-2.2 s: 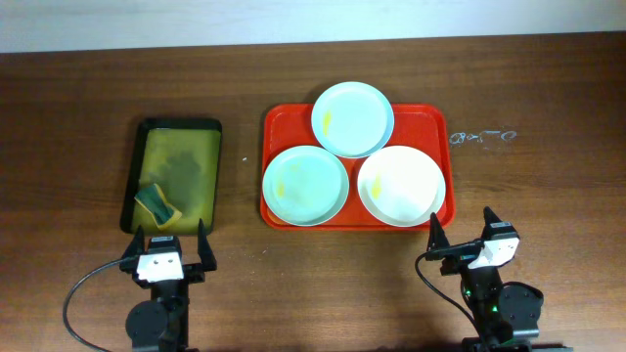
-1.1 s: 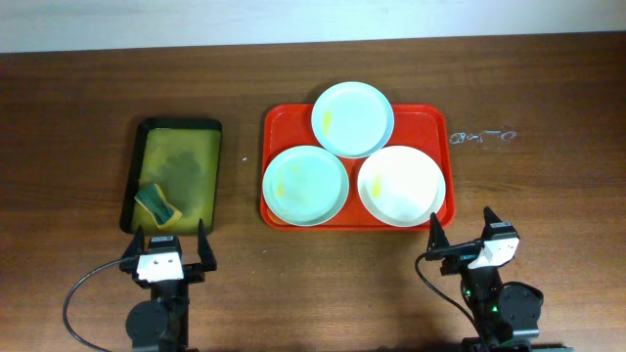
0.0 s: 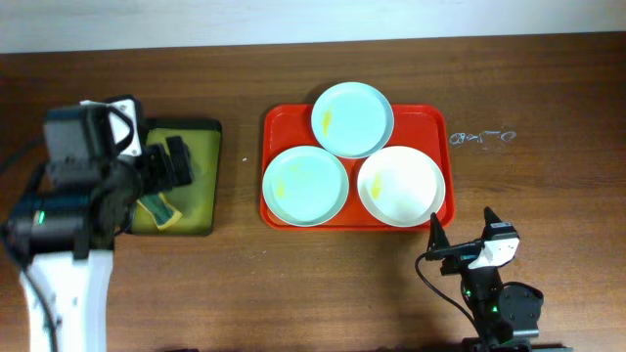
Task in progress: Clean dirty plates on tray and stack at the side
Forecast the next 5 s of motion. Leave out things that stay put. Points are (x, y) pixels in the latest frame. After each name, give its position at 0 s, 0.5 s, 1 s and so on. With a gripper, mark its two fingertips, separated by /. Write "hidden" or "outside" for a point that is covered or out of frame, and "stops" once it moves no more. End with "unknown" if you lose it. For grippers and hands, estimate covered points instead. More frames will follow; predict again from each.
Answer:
yellow-green sponge: (158, 205) (159, 206) (159, 208) (155, 194) (143, 159) (248, 152) (311, 178) (307, 168) stops
robot's left gripper: (127, 164)/(187, 153) (138, 203)/(166, 179) (138, 213)/(174, 186) (143, 211)/(173, 188) (138, 145)/(138, 145) (238, 130)/(238, 130) (308, 159)/(308, 159) (224, 174)/(273, 156) (216, 190)/(265, 173) stops
robot's right gripper: (434, 213)/(484, 207) (434, 213)/(484, 207) (434, 213)/(484, 207) (434, 213)/(484, 207) (434, 213)/(484, 208) (434, 213)/(484, 207) (434, 213)/(484, 208) (434, 213)/(484, 208) (493, 207)/(544, 179) (338, 155)/(369, 155) (333, 177)/(351, 171)

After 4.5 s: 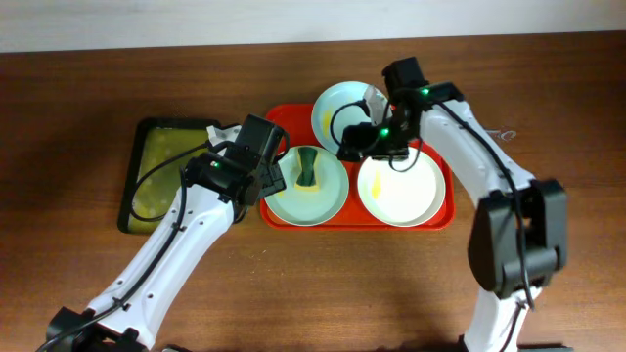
yellow-green sponge: (307, 168) (308, 168) (308, 169) (306, 173) (305, 176) (308, 176) (308, 181) (311, 197) (305, 196) (254, 201) (210, 212)
pale green plate: (305, 185) (306, 185) (307, 185) (305, 185) (306, 185) (311, 184) (311, 185) (309, 184) (307, 183) (312, 165) (341, 135)
robot's left gripper: (215, 190)/(264, 174) (215, 190)/(264, 174) (215, 190)/(264, 174) (270, 173)/(293, 165) (287, 174)/(310, 166) (298, 166)/(315, 162) (297, 176)/(297, 176) (307, 187)/(307, 187) (307, 168)/(307, 168) (254, 159)/(254, 159) (185, 212)/(185, 212)
robot's right gripper: (338, 155)/(369, 155) (333, 177)/(351, 171) (347, 180)/(357, 179) (339, 178)/(339, 178) (341, 174)/(341, 174) (348, 173)/(348, 173) (348, 174)/(348, 173) (348, 173)/(348, 172) (345, 173)/(345, 173) (347, 173)/(347, 173) (309, 78)/(309, 78)

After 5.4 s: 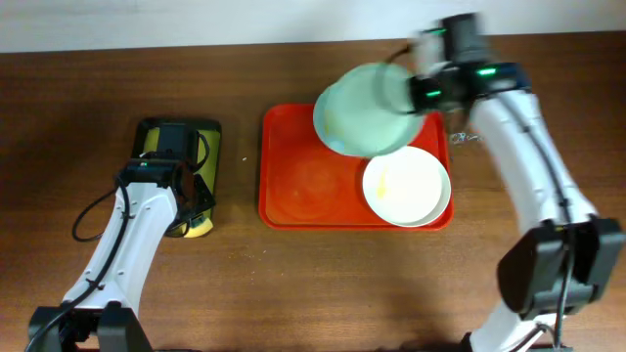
yellow-green sponge: (198, 223) (198, 223) (200, 219) (199, 212) (196, 181) (188, 180) hidden (181, 174) (210, 145) (298, 156) hidden
pale green plate: (375, 110) (494, 130) (491, 141) stops
light blue plate: (354, 117) (354, 117) (354, 117) (337, 131) (296, 178) (319, 169) (308, 170) stops
robot's left gripper: (186, 213)/(186, 213) (187, 211)/(187, 211) (189, 208)/(189, 208) (189, 208)/(189, 208) (180, 160)/(183, 158) (157, 178)/(193, 157) (170, 180)/(190, 169) (165, 162)/(166, 161) (211, 150)/(211, 150) (303, 165)/(303, 165) (300, 152)/(300, 152)
robot's right gripper: (402, 93)/(402, 93) (535, 140)/(540, 143) (388, 87)/(413, 85) (372, 125)/(373, 125) (326, 170)/(327, 170) (350, 167)/(368, 164) (336, 157)/(343, 157) (335, 155)/(342, 154) (355, 167)/(355, 167) (350, 161)/(350, 161) (348, 160)/(348, 160)

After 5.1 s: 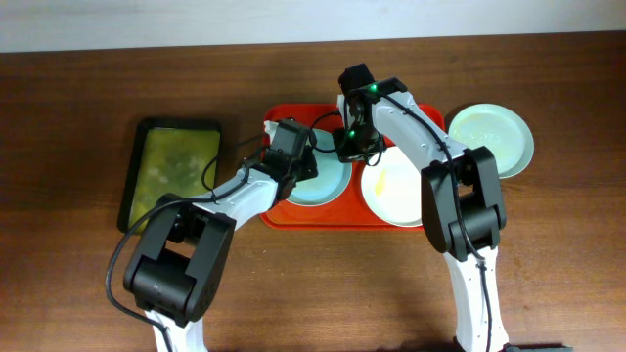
yellow-green sponge: hidden hidden (247, 177) (186, 167) (185, 175) (184, 183) stops
light blue plate: (310, 167) (304, 167) (305, 167) (310, 159) (321, 139) (333, 119) (340, 129) (474, 110) (494, 121) (491, 131) (492, 139)
robot's left gripper: (303, 158)/(303, 158) (295, 152)/(295, 152) (263, 153)/(264, 153) (186, 183)/(187, 182) (132, 166)/(173, 135) stops
robot's right gripper: (348, 160)/(348, 160) (344, 161)/(344, 161) (344, 162)/(344, 161) (344, 161)/(344, 161) (346, 157)/(346, 157) (345, 91)/(345, 91) (328, 100)/(328, 100) (532, 108)/(532, 108) (532, 142)/(532, 142) (521, 129)/(539, 144) (418, 154)/(441, 145)

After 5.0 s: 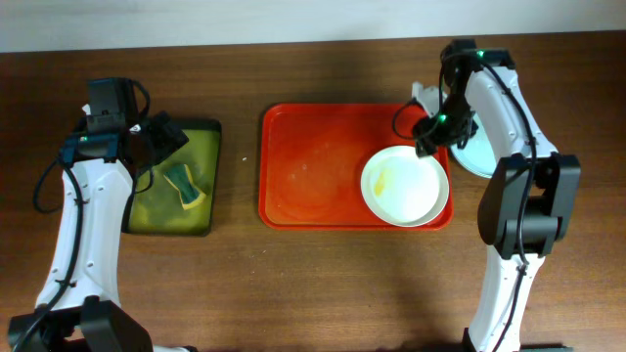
yellow-green sponge: (184, 186) (184, 186) (184, 186) (184, 186) (184, 186) (184, 186) (184, 186) (182, 183) (188, 176) (228, 154) (275, 170)
white plate: (405, 186) (400, 186) (389, 177) (378, 168) (359, 158) (327, 165) (322, 171) (323, 168) (322, 165) (321, 158) (312, 169)
robot's left gripper: (133, 167)/(174, 135) (133, 167)/(174, 135) (133, 167)/(174, 135) (133, 167)/(174, 135) (133, 167)/(174, 135) (133, 167)/(174, 135) (140, 165)/(177, 136) (180, 193)/(196, 182) (166, 160)/(166, 160) (219, 153)/(219, 153) (303, 160)/(303, 160)
robot's right gripper: (418, 154)/(441, 145) (421, 183)/(439, 176) (421, 187)/(439, 185) (422, 200)/(439, 200) (401, 165)/(403, 166) (356, 164)/(356, 164) (353, 164)/(366, 164) (358, 161)/(361, 161) (358, 160)/(361, 160) (359, 159)/(359, 159) (345, 170)/(345, 170)

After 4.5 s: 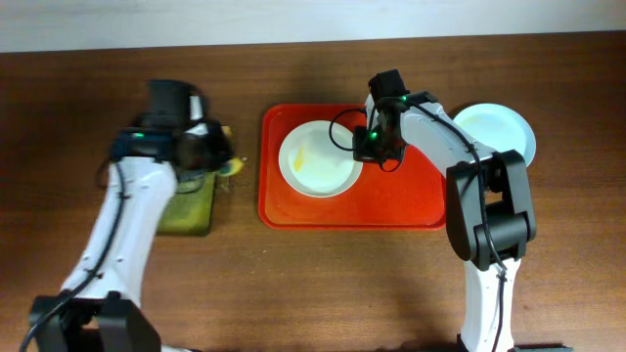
yellow-green sponge: (228, 154) (275, 170) (281, 182) (296, 187) (291, 174) (276, 175) (238, 183) (184, 184) (178, 187) stops
white plate: (321, 158) (312, 169) (305, 175) (306, 175) (304, 175) (302, 175) (302, 175) (302, 175) (357, 133) (348, 107) (452, 107)
robot's left gripper: (219, 153)/(219, 153) (303, 160)/(303, 160) (272, 180)/(272, 180) (315, 178)/(315, 178) (268, 177)/(268, 177) (294, 174)/(294, 174) (255, 151)/(255, 151) (181, 183)/(181, 182) (134, 170)/(173, 141) stops
robot's right gripper: (359, 159)/(359, 159) (345, 170)/(345, 170) (344, 168)/(344, 168) (343, 168)/(343, 168) (341, 168)/(341, 168) (341, 168)/(341, 168) (341, 168)/(341, 168) (341, 167)/(341, 167) (398, 99)/(398, 99) (343, 81)/(343, 81) (463, 108)/(463, 108)

